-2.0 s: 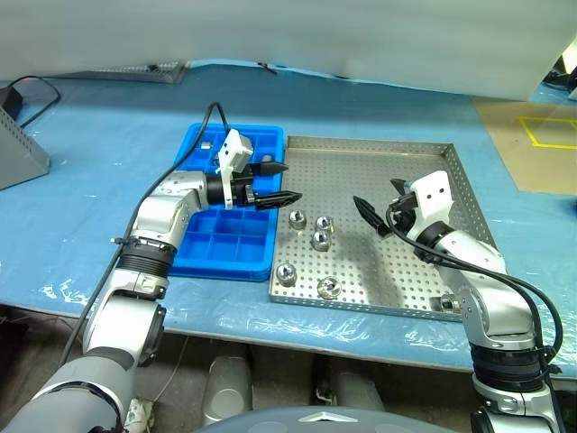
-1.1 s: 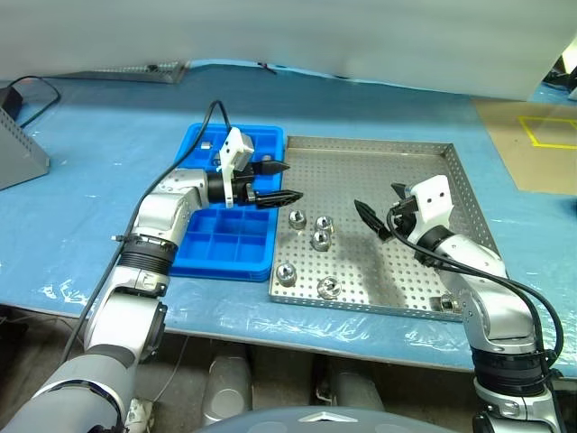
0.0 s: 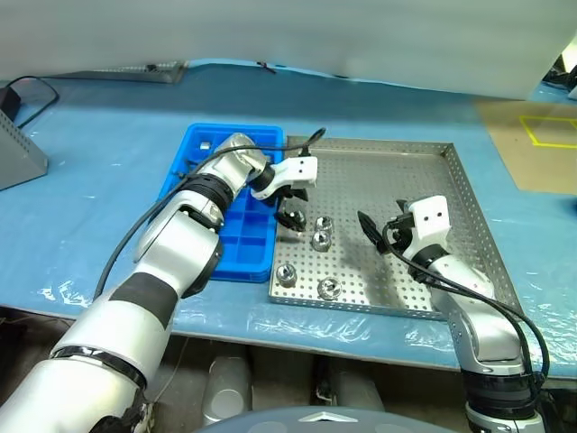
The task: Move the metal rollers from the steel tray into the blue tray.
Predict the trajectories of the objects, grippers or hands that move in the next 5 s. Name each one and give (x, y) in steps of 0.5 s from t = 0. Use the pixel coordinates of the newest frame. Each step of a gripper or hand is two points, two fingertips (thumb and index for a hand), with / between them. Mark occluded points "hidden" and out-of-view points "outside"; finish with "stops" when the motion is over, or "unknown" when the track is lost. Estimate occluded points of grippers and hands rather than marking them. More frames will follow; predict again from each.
metal roller: (297, 219) (294, 220) (288, 219) (285, 219) (280, 215) (280, 213) (280, 213) (278, 213) (275, 213) (270, 213) (269, 214)
metal roller: (324, 226) (320, 226) (316, 226) (316, 228) (317, 227) (317, 227) (317, 226) (314, 226) (311, 225) (307, 225) (306, 224)
metal roller: (321, 241) (317, 241) (313, 241) (313, 244) (315, 243) (315, 243) (314, 241) (312, 241) (309, 241) (305, 240) (304, 239)
metal roller: (329, 289) (326, 288) (323, 287) (323, 291) (325, 290) (325, 290) (324, 290) (322, 288) (320, 288) (316, 287) (315, 286)
metal roller: (286, 275) (284, 276) (280, 276) (280, 280) (281, 279) (281, 279) (281, 278) (279, 277) (277, 277) (272, 277) (271, 277)
left gripper: (303, 230)/(307, 200) (304, 233)/(304, 206) (293, 226)/(296, 215) (294, 230)/(296, 218) (292, 210)/(294, 200) (295, 197)/(295, 188) (286, 203)/(290, 186) (280, 217)/(287, 190) (274, 220)/(281, 195) (270, 227)/(277, 207) (269, 227)/(274, 215)
right gripper: (358, 211)/(396, 200) (360, 213)/(399, 203) (361, 212)/(401, 203) (360, 211)/(400, 201) (357, 211)/(397, 201) (350, 212)/(389, 202) (342, 215)/(381, 207) (338, 217)/(377, 210) (341, 219)/(381, 213) (343, 220)/(383, 214) (347, 219)/(388, 213)

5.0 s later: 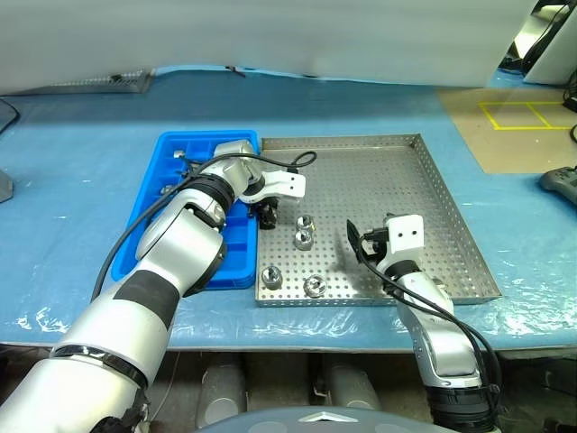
metal roller: (269, 214) (272, 221) (294, 183) (255, 175) (212, 190) (206, 200) (207, 201) (208, 208) hidden (171, 221) hidden
metal roller: (306, 224) (308, 225) (312, 226) (321, 227) (343, 229) (354, 232) (352, 231) (349, 229) (331, 226) (317, 225) (319, 225)
metal roller: (304, 239) (307, 240) (310, 240) (318, 241) (338, 245) (349, 248) (348, 246) (346, 245) (327, 241) (315, 239) (316, 240)
metal roller: (315, 286) (317, 287) (320, 288) (327, 290) (343, 294) (352, 297) (351, 296) (348, 294) (334, 290) (325, 286) (325, 287)
metal roller: (271, 277) (274, 277) (277, 277) (284, 277) (300, 276) (309, 277) (308, 276) (306, 275) (291, 274) (281, 274) (282, 275)
left gripper: (269, 227)/(274, 215) (275, 235)/(281, 219) (302, 195)/(302, 181) (266, 182)/(261, 169) (224, 194)/(215, 185) (221, 199)/(208, 193) (227, 198)/(207, 190) (255, 179)/(240, 163) (303, 214)/(296, 191) (336, 204)/(331, 180) (283, 198)/(277, 178)
right gripper: (347, 219)/(388, 213) (345, 212)/(385, 206) (349, 187)/(389, 176) (317, 188)/(349, 169) (275, 208)/(293, 176) (271, 213)/(285, 178) (277, 215)/(294, 182) (296, 214)/(316, 183) (345, 221)/(377, 196) (351, 226)/(386, 205) (321, 230)/(349, 206)

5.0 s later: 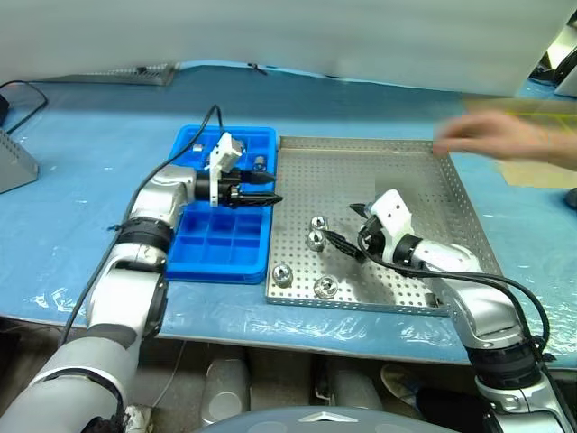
metal roller: hidden hidden hidden hidden hidden (175, 221) (171, 224) (167, 227) (166, 227) (164, 228) (162, 229)
metal roller: (319, 225) (326, 230) (330, 234) hidden hidden (411, 230) (406, 228) (401, 225) (401, 226) (398, 225) (396, 224)
metal roller: (316, 240) (315, 242) (321, 242) (351, 238) (381, 234) (392, 232) (388, 230) (382, 228) (382, 228) stops
metal roller: (325, 287) (327, 287) (328, 287) (329, 287) (329, 288) (328, 288) (324, 288) (321, 287) (320, 286) (322, 277) (313, 253)
left gripper: (283, 198)/(277, 178) (283, 205)/(276, 184) (287, 209)/(278, 190) (294, 210)/(285, 190) (300, 210)/(292, 190) (321, 231)/(318, 209) (326, 271)/(335, 245) (323, 288)/(337, 261) (321, 298)/(337, 272) (324, 294)/(339, 272) (319, 269)/(324, 250)
right gripper: (321, 230)/(349, 206) (320, 235)/(346, 210) (322, 236)/(348, 211) (336, 234)/(363, 209) (350, 232)/(379, 208) (372, 238)/(405, 216) (378, 252)/(415, 234) (378, 261)/(418, 246) (378, 263)/(418, 250) (379, 263)/(420, 250) (363, 254)/(400, 237)
hand on the right: (436, 152)/(434, 140) (373, 198)/(360, 197) (334, 235)/(317, 232) outside outside outside outside outside outside outside outside

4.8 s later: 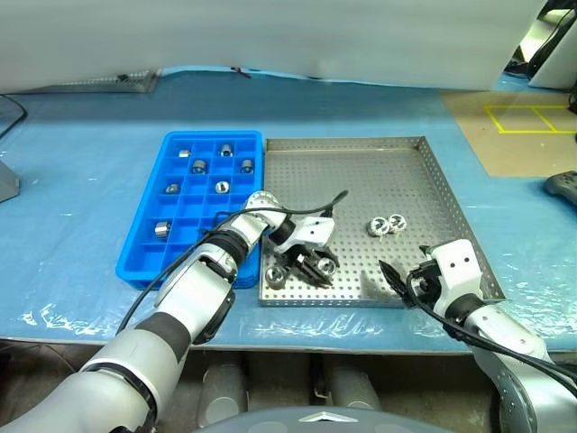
metal roller: (162, 229) hidden hidden hidden hidden hidden (179, 219) (103, 169) (314, 258) hidden hidden
metal roller: (396, 224) hidden hidden hidden hidden hidden (414, 229) (407, 226) (398, 226) (379, 223) (367, 226)
metal roller: (378, 226) hidden hidden hidden hidden hidden (395, 231) (388, 227) (378, 224) (361, 227) (351, 231)
metal roller: (326, 266) (294, 233) (261, 200) (236, 178) (240, 189) hidden (214, 196) (209, 198) stops
metal roller: (276, 276) (288, 275) (301, 273) (311, 272) (309, 272) (302, 272) (288, 272) stops
left gripper: (331, 285)/(339, 264) (302, 246)/(302, 229) (274, 206)/(264, 193) (252, 177)/(235, 166) (272, 188)/(253, 174) (318, 199)/(302, 181) (359, 204)/(346, 183) (360, 201)/(348, 180) (359, 200)/(347, 178) (356, 198)/(343, 177) (351, 199)/(338, 179)
right gripper: (379, 260)/(419, 246) (340, 245)/(371, 224) (302, 231)/(323, 201) (273, 220)/(287, 184) (286, 220)/(302, 187) (321, 221)/(343, 193) (367, 231)/(400, 210) (392, 214)/(420, 214) (388, 207)/(413, 213) (369, 211)/(399, 213) (359, 213)/(390, 212)
hand on the left: outside outside outside (58, 126)/(72, 136) (167, 168)/(188, 181) (180, 182)/(200, 201) (173, 209)/(185, 219) (93, 155)/(119, 179) outside outside outside

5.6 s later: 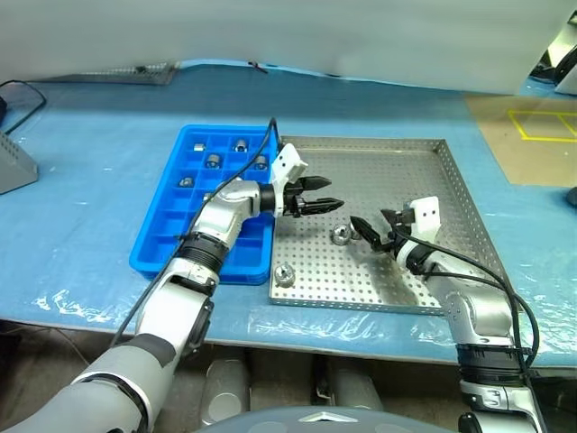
metal roller: (356, 231) (358, 231) (353, 230) (349, 228) stops
metal roller: (341, 235) (342, 236) (338, 235) (333, 234) stops
metal roller: (284, 275) (286, 276) (282, 277) (278, 278) (276, 278) (277, 278) (277, 278) (277, 275) (284, 263) (287, 260) (320, 240)
left gripper: (344, 202)/(332, 182) (318, 220)/(318, 197) (305, 251)/(315, 228) (292, 281)/(313, 259) (295, 265)/(318, 241) (269, 272)/(298, 253) (271, 283)/(300, 266) (275, 283)/(300, 267) (275, 275)/(296, 258) (279, 272)/(298, 255) (315, 252)/(327, 233)
right gripper: (350, 216)/(380, 210) (360, 214)/(391, 208) (378, 225)/(413, 222) (396, 235)/(435, 236) (376, 243)/(414, 242) (364, 243)/(402, 243) (362, 243)/(399, 243) (360, 243)/(398, 242) (359, 243)/(396, 242) (359, 243)/(396, 242) (348, 230)/(383, 224)

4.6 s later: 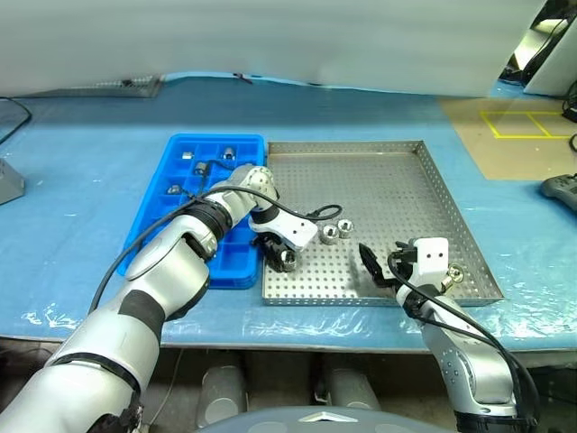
metal roller: (454, 272) (455, 272) hidden (509, 319) (515, 325) (510, 321) hidden hidden hidden hidden hidden
metal roller: (344, 229) (344, 227) (362, 234) (391, 244) (396, 247) (392, 245) (386, 243) (365, 232) (364, 231) (350, 231) (345, 226)
metal roller: (329, 235) (329, 235) (346, 238) (374, 246) (380, 248) (376, 246) (371, 245) (348, 237) (346, 236) (334, 237) (333, 238)
metal roller: (288, 260) (328, 235) (286, 183) (209, 199) (214, 198) (206, 205) hidden (175, 215) stops
left gripper: (280, 272)/(298, 254) (324, 247)/(334, 227) (294, 193)/(286, 175) (221, 206)/(204, 194) (225, 203)/(206, 193) (232, 198)/(204, 185) (304, 204)/(289, 181) (326, 214)/(313, 190) stops
right gripper: (359, 243)/(396, 242) (345, 226)/(380, 219) (311, 192)/(339, 172) (270, 196)/(288, 167) (273, 200)/(291, 173) (277, 202)/(295, 174) (329, 209)/(355, 188) (347, 234)/(378, 217) (350, 238)/(377, 224) (339, 242)/(362, 226) (341, 245)/(354, 235)

